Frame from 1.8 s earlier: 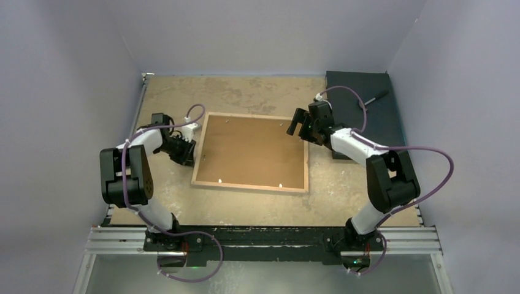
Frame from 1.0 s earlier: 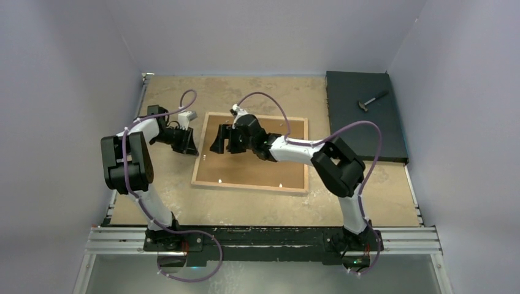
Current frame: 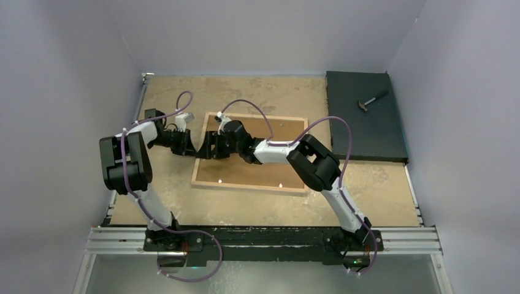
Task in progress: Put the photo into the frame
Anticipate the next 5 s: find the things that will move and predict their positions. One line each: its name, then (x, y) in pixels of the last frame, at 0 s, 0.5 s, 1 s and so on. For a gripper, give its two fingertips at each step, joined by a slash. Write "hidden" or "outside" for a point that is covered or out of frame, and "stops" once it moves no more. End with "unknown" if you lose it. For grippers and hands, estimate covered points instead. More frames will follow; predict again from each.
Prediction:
robot's left gripper: (198, 155)/(198, 155) (198, 155)/(198, 155) (198, 155)/(198, 155) (198, 155)/(198, 155) (197, 155)/(198, 155) (197, 155)/(198, 155) (197, 154)/(198, 155) (196, 154)/(197, 155) (188, 160)/(189, 160) (188, 171)/(188, 171) (196, 172)/(197, 173)
robot's right gripper: (197, 156)/(209, 155) (194, 157)/(205, 156) (193, 158)/(204, 157) (191, 158)/(202, 157) (192, 157)/(204, 155) (197, 155)/(207, 151) (193, 162)/(202, 158) (194, 158)/(205, 153) (270, 113)/(289, 118) (289, 142)/(308, 149) (281, 122)/(299, 128)

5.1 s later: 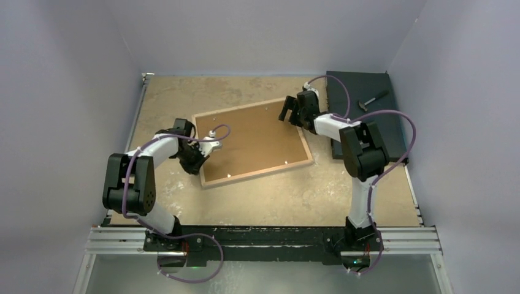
wooden picture frame: (250, 141) (247, 145) (246, 145) (246, 146) (245, 147) (253, 151) stops
robot's left gripper: (199, 173)/(199, 174) (219, 195)/(220, 199) (196, 128)/(202, 134) (178, 131)/(184, 133) (189, 143)/(193, 145) (198, 161)/(202, 164) (193, 157)/(199, 160) (201, 167)/(204, 168) stops
robot's right gripper: (279, 117)/(297, 123) (263, 103)/(280, 106) (264, 106)/(283, 110) (280, 158)/(298, 164) (272, 148)/(289, 155) (283, 136)/(301, 143) (244, 146)/(260, 145) (220, 160)/(234, 157) (209, 167)/(222, 163) (203, 170)/(216, 166) (202, 173)/(214, 169)

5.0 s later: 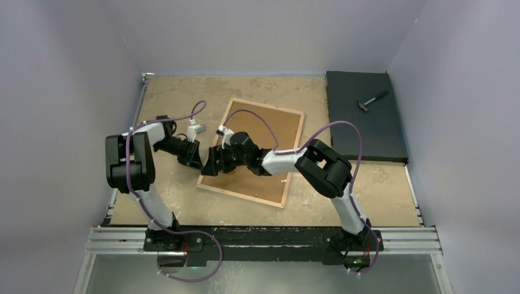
wooden picture frame: (253, 151) (253, 151) (253, 151) (253, 151) (253, 151) (253, 151) (256, 152) (261, 156) (262, 162) stops
robot's left gripper: (203, 168)/(204, 169) (203, 168)/(204, 169) (203, 168)/(204, 169) (203, 168)/(204, 169) (200, 166)/(201, 166) (196, 167)/(197, 167) (203, 171)/(203, 172) (225, 181)/(225, 182) (215, 157)/(216, 159) (195, 135)/(197, 136) (197, 140)/(198, 140)
robot's right gripper: (202, 173)/(214, 169) (199, 172)/(211, 167) (198, 171)/(210, 167) (198, 168)/(210, 165) (204, 164)/(219, 161) (291, 133)/(310, 142) (281, 126)/(298, 134) (264, 114)/(282, 119) (260, 115)/(279, 119) (233, 127)/(250, 126) (210, 148)/(222, 142)

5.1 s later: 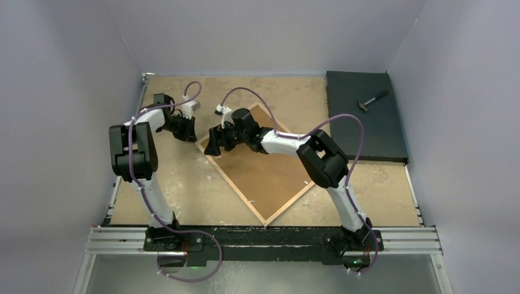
robot's right gripper: (205, 153)/(217, 145) (203, 159)/(214, 151) (209, 163)/(219, 155) (209, 165)/(219, 157) (208, 170)/(216, 163) (212, 167)/(221, 159) (214, 163)/(224, 156) (212, 163)/(221, 157) (208, 165)/(217, 159) stops

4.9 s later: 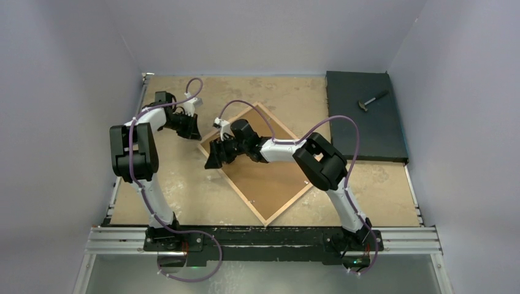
wooden picture frame: (262, 162) (262, 162) (262, 162) (262, 162) (255, 160) (246, 158) (253, 152) (245, 158) (247, 161) (252, 160) (253, 160)
robot's left gripper: (201, 138)/(201, 138) (201, 138)/(201, 138) (196, 127)/(200, 129) (198, 134)/(201, 134) (198, 140)/(199, 141) (188, 161)/(189, 162) (196, 162)/(197, 163) (187, 163)/(188, 164) (189, 162)/(191, 163) (194, 163)/(195, 164) (194, 161)/(196, 162)
robot's right gripper: (206, 167)/(215, 161) (205, 166)/(214, 161) (260, 137)/(277, 140) (289, 177)/(308, 185) (286, 176)/(305, 183) (277, 140)/(297, 144) (283, 124)/(303, 130) (275, 135)/(295, 139) (279, 137)/(299, 142) (282, 135)/(303, 139) (212, 172)/(231, 168)

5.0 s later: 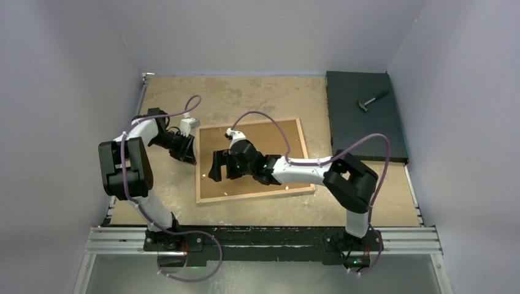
robot's right gripper: (210, 174)/(229, 169) (196, 182)/(211, 177) (193, 184)/(206, 179) (190, 184)/(203, 179) (188, 183)/(202, 178) (190, 184)/(203, 178) (191, 185)/(205, 178) (190, 184)/(203, 178) stops

